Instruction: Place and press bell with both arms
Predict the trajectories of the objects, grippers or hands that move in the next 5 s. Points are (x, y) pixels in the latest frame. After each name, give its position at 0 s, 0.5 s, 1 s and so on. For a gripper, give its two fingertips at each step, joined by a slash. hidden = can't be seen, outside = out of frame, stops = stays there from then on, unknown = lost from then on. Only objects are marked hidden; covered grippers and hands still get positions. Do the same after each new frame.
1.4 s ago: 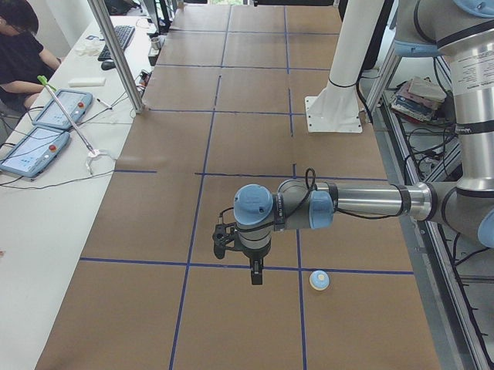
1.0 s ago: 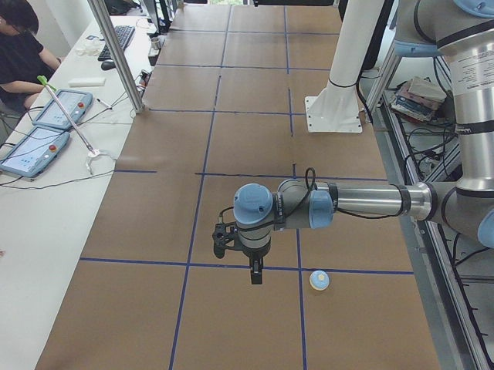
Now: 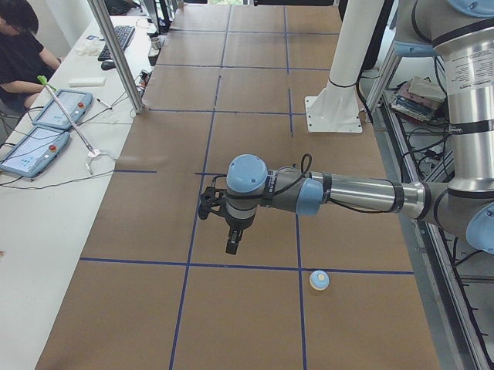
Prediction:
small blue and white bell: (320, 280) (320, 280) (320, 280) (320, 280) (320, 280) (320, 280) (317, 277) (304, 266) (291, 254) (276, 234) (257, 197)
robot's left gripper: (233, 250)/(241, 224) (261, 258)/(268, 233) (286, 273)/(292, 249) (301, 284)/(307, 260) (311, 287)/(317, 263) (315, 291)/(320, 267) (316, 291)/(321, 270) (316, 289)/(320, 273) (297, 272)/(301, 256) (271, 244)/(275, 228) (244, 214)/(247, 200)

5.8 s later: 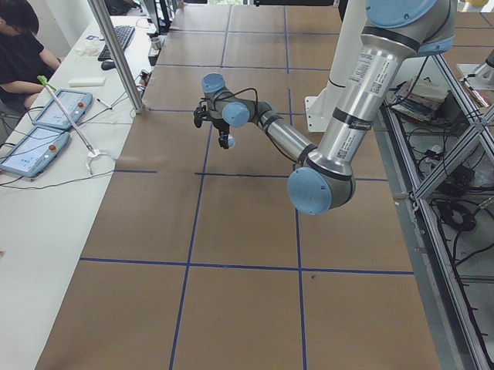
small blue and white bell: (228, 141) (224, 129) (220, 117) (217, 107) stops
robot's left gripper: (226, 149)/(228, 138) (226, 121)/(225, 112) (221, 112)/(219, 104) (220, 111)/(218, 103) (219, 113)/(217, 105) (212, 113)/(210, 102) (210, 126)/(211, 113) (201, 171)/(210, 155) (197, 217)/(208, 197) (225, 258)/(232, 232) (228, 259)/(234, 232)
robot's right gripper: (258, 9)/(256, 3) (257, 9)/(255, 3) (258, 9)/(256, 4) (258, 9)/(256, 4) (257, 9)/(255, 4) (257, 9)/(255, 4) (255, 10)/(252, 4) (244, 17)/(239, 12) (232, 37)/(229, 31) (229, 61)/(228, 54) (223, 87)/(225, 81)

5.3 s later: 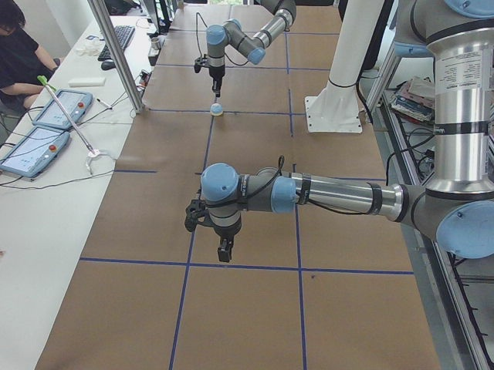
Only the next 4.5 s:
robot's left gripper: (228, 258)/(234, 231) (228, 256)/(233, 229) (228, 256)/(233, 229) (228, 256)/(233, 229) (228, 256)/(233, 229) (228, 258)/(233, 231) (235, 265)/(239, 238) (239, 267)/(242, 240) stops
robot's right gripper: (216, 97)/(217, 96) (213, 101)/(213, 101) (215, 104)/(215, 104) (215, 105)/(215, 105) (214, 105)/(214, 105) (207, 99)/(208, 96) (200, 78)/(203, 70) (214, 44)/(213, 35) (238, 23)/(235, 16) (256, 8)/(253, 1)

